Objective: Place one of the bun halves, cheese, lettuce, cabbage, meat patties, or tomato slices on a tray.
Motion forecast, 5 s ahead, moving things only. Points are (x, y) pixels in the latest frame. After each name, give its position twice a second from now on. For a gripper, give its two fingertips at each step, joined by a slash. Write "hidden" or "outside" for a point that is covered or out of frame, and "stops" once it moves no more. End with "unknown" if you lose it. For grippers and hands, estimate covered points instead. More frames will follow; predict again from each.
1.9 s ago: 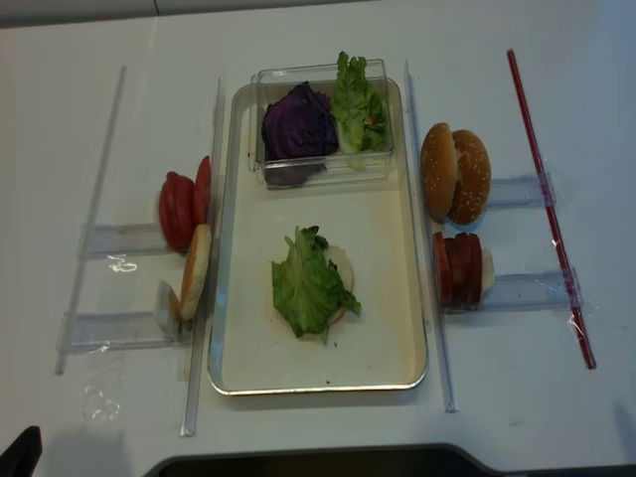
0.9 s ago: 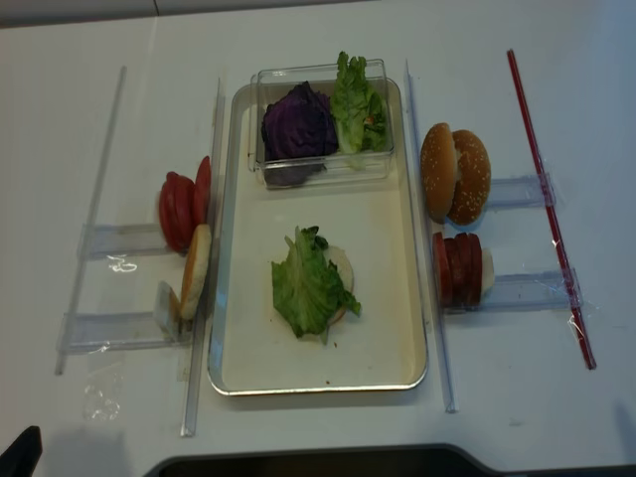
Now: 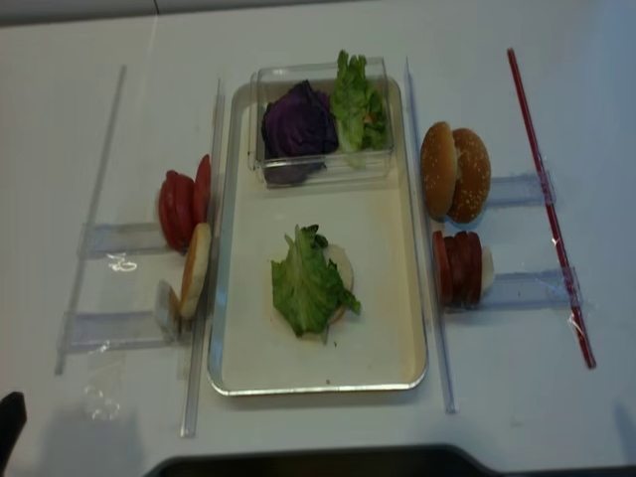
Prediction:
black robot gripper: (19, 395)/(0, 393) (69, 287)/(42, 290) (120, 179)/(84, 187) (160, 130)/(119, 135) (188, 153)/(146, 148) (217, 177)/(173, 161) (230, 198)/(188, 178) (226, 201)/(191, 186) (222, 201)/(193, 191) (217, 205)/(191, 196) (210, 205)/(194, 198)

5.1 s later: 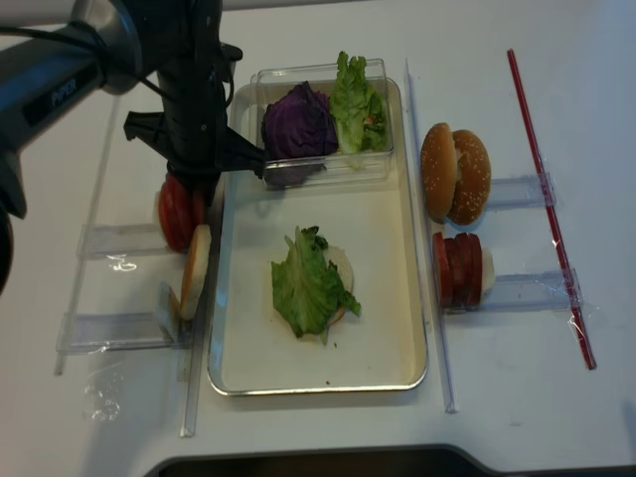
red tomato slice: (198, 196) (197, 195) (195, 182) (180, 171) (158, 188) (197, 209) (248, 202) (265, 183) (269, 175) (282, 184) (298, 202)
black robot gripper: (209, 205)/(195, 199) (208, 203)/(194, 197) (206, 179)/(191, 173) (190, 162)/(176, 158) (168, 184)/(155, 183) (207, 210)/(195, 210) (257, 200)/(246, 204) (273, 178)/(263, 186) (276, 170)/(266, 179) (289, 180)/(279, 189) (304, 198)/(294, 207)

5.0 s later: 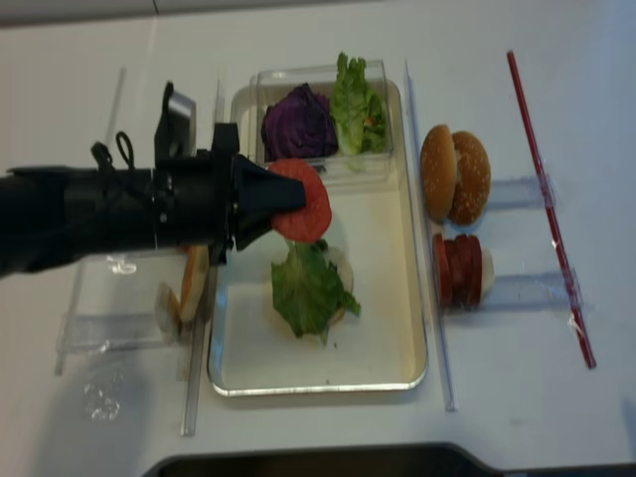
red tomato slice: (298, 200) (300, 226) (281, 240) (283, 249) (297, 254) (299, 250) (306, 255) (309, 259) (304, 268) stops
plain bun half: (196, 273) (195, 274) (182, 275) (182, 276) (193, 276) stops
black robot gripper: (304, 196)/(294, 205) (306, 222)/(296, 230) (287, 235)/(278, 242) (289, 245)/(280, 252) (304, 250)/(294, 257) (305, 245)/(295, 254) (312, 251)/(302, 259) (315, 253)/(305, 263) (319, 243)/(295, 283) (321, 239)/(295, 277) (315, 248)/(290, 281)

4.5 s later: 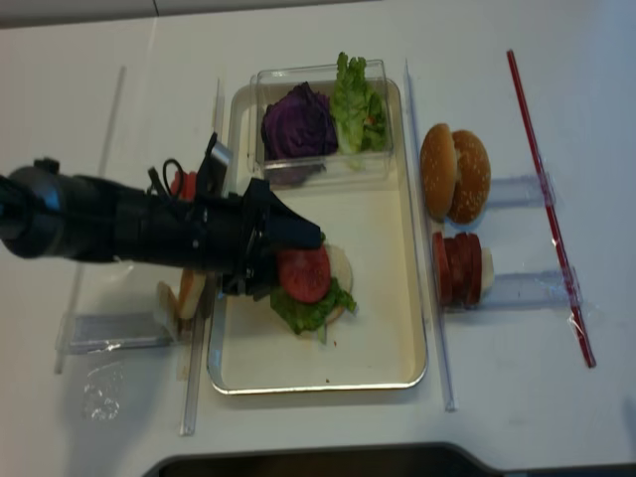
plain bun half: (194, 273) (192, 273) (191, 273) (189, 273) (186, 273) (179, 272) stops
black robot gripper: (321, 238)/(295, 277) (315, 247)/(290, 281) (310, 256)/(285, 285) (305, 263)/(281, 288) (304, 261)/(280, 287) (302, 256)/(279, 281) (296, 249)/(266, 266) (284, 213)/(251, 224) (272, 176)/(236, 182) (219, 159)/(193, 152) (159, 152)/(142, 146)

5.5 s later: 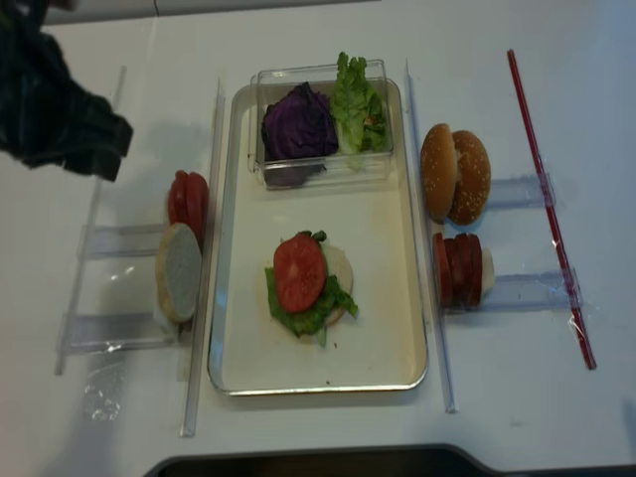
black robot gripper: (116, 171)/(102, 170) (69, 266)/(56, 266) (33, 344)/(15, 344) (31, 403)/(0, 400) (41, 425)/(0, 420) (28, 426)/(0, 422) stops

